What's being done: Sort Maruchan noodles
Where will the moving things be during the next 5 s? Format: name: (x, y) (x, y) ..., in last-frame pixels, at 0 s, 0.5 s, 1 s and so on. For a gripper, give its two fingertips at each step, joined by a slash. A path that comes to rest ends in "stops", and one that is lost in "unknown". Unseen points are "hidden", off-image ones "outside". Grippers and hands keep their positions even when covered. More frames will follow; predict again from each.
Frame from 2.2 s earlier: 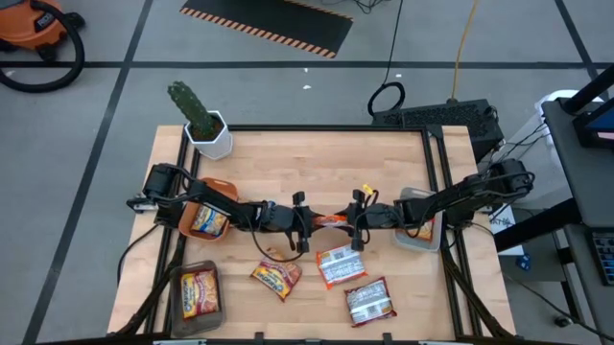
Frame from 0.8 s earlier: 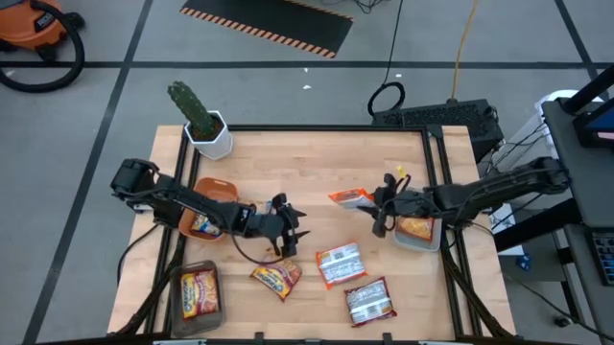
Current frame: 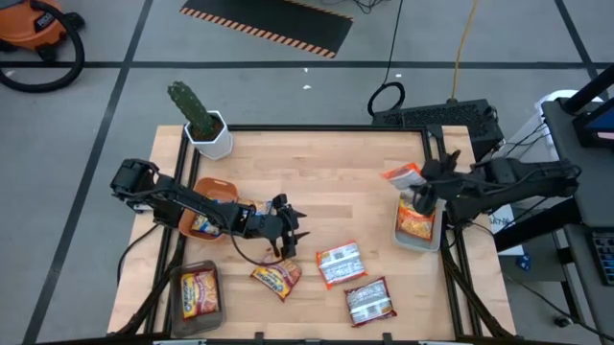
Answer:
orange noodle packet: (405, 179) (416, 189) (414, 193) (415, 203) (415, 205) (415, 206) (415, 208) stops
robot's left gripper: (306, 216)/(309, 232) (306, 219)/(309, 235) (306, 220)/(309, 236) (306, 220)/(309, 236) (306, 224)/(309, 240) (306, 232)/(307, 249) stops
robot's right gripper: (407, 186)/(411, 180) (425, 198)/(428, 191) (424, 197)/(427, 190) (424, 204)/(426, 197) (423, 217)/(427, 208) (424, 224)/(429, 215) (418, 225)/(425, 214) (401, 243)/(408, 231) (405, 241)/(412, 232) (407, 243)/(413, 235) (395, 240)/(401, 233)

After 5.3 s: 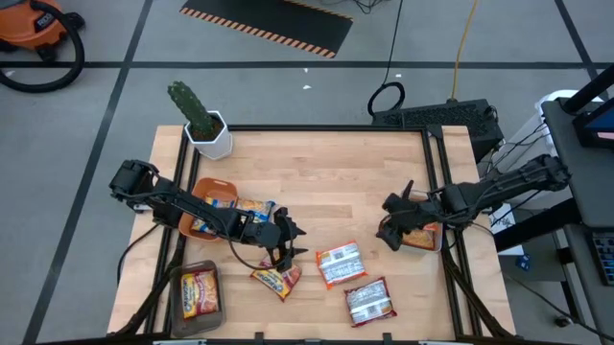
red and yellow noodle packet: (276, 274) (276, 274) (276, 274) (276, 274) (278, 274) (280, 274) (278, 267) (266, 261) (260, 260) stops
robot's left gripper: (306, 234)/(307, 250) (278, 239)/(278, 256) (255, 257)/(257, 274) (250, 267)/(252, 285) (253, 266)/(255, 283) (259, 272)/(259, 277) (262, 257)/(262, 257) (263, 244)/(263, 244) stops
robot's right gripper: (376, 236)/(381, 229) (343, 240)/(345, 232) (340, 254)/(340, 244) (337, 257)/(337, 247) (330, 254)/(328, 242) (329, 252)/(327, 240) (321, 253)/(319, 241) (298, 249)/(298, 237) (268, 257)/(269, 242) (266, 260)/(269, 243) (264, 262)/(265, 250)

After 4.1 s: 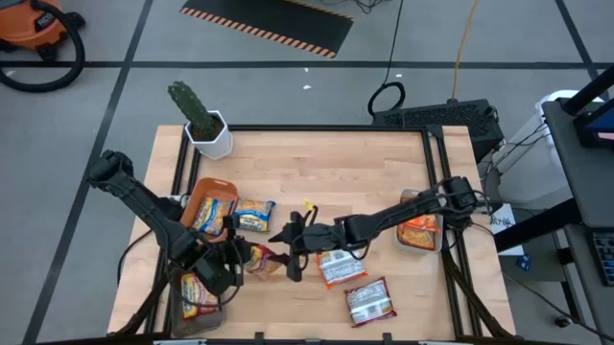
red and yellow noodle packet: (259, 260) (259, 259) (258, 258) (258, 258) (258, 257) (266, 247) (270, 244) (272, 248) stops
robot's left gripper: (258, 244)/(258, 244) (259, 244)/(259, 244) (259, 244)/(259, 244) (259, 244)/(259, 244) (255, 238)/(257, 247) (247, 242)/(250, 251) (257, 250)/(259, 260) (261, 237)/(266, 256) (266, 236)/(271, 255) (272, 244)/(274, 262) (272, 247)/(274, 256)
robot's right gripper: (267, 257)/(269, 241) (265, 261)/(267, 245) (264, 261)/(265, 251) (264, 256)/(264, 249) (264, 254)/(264, 247) (271, 246)/(272, 239) (276, 245)/(276, 237) (277, 249)/(277, 241) stops

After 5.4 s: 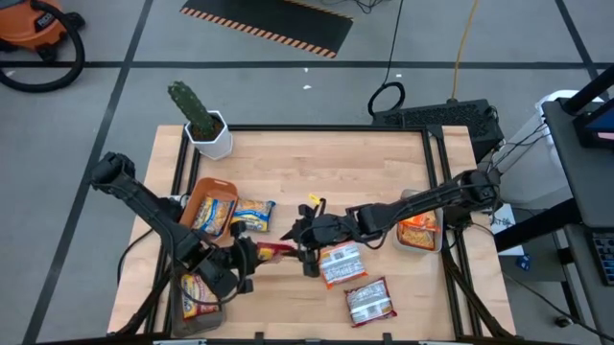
red and yellow noodle packet: (272, 252) (243, 263) (203, 289) (192, 295) (195, 297) (197, 297) (199, 292) (199, 284) (199, 282) (199, 283) (193, 287)
robot's left gripper: (268, 248)/(269, 258) (239, 259)/(241, 268) (199, 286)/(197, 297) (188, 294)/(182, 304) (188, 298)/(183, 308) (188, 300)/(185, 311) (192, 287)/(189, 302) (194, 270)/(191, 290) (216, 264)/(215, 284) (221, 280)/(221, 285) (203, 295)/(203, 298)
robot's right gripper: (280, 253)/(280, 239) (305, 247)/(306, 233) (315, 239)/(315, 225) stops

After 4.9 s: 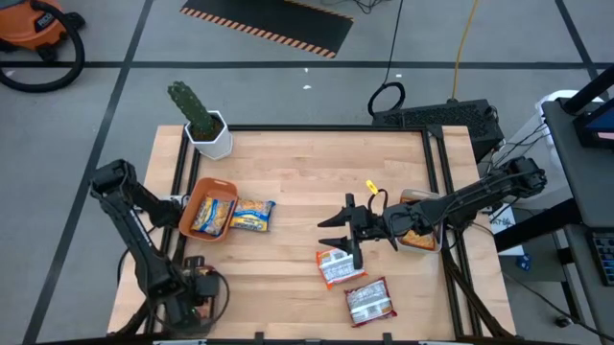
robot's left gripper: (204, 293)/(204, 296) (208, 293)/(208, 296) (229, 272)/(228, 275) (244, 251)/(244, 254) (260, 235)/(260, 238) (262, 229)/(263, 232) (263, 226)/(263, 229) (267, 227)/(268, 230) (277, 237)/(277, 240) stops
robot's right gripper: (319, 239)/(318, 225) (319, 239)/(318, 225) (321, 242)/(322, 230) (330, 255)/(331, 242) (336, 255)/(338, 243) (356, 276)/(358, 265) (367, 280)/(371, 269) (367, 281)/(371, 270) (363, 279)/(367, 268) (357, 281)/(363, 268) (355, 279)/(359, 267)

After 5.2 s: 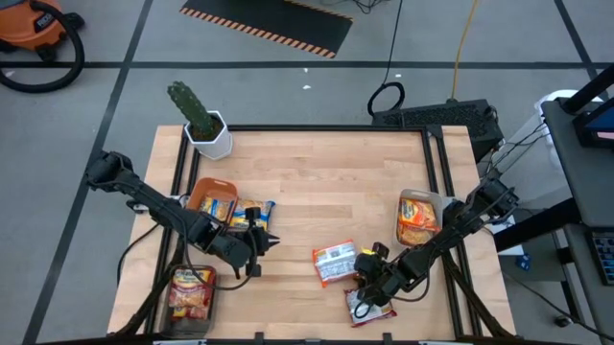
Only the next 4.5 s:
orange and white noodle packet: (337, 263) (336, 263) (333, 261) (334, 259) (340, 248) (351, 228) (366, 220) (395, 218) (406, 217) (413, 217)
robot's right gripper: (354, 278)/(358, 266) (353, 274)/(358, 262) (352, 265)/(354, 261) (352, 262)/(352, 262) (353, 249)/(353, 249) (364, 225)/(364, 225) (379, 214)/(379, 214) (406, 218)/(406, 218) (429, 195)/(429, 195) (426, 205)/(426, 205)

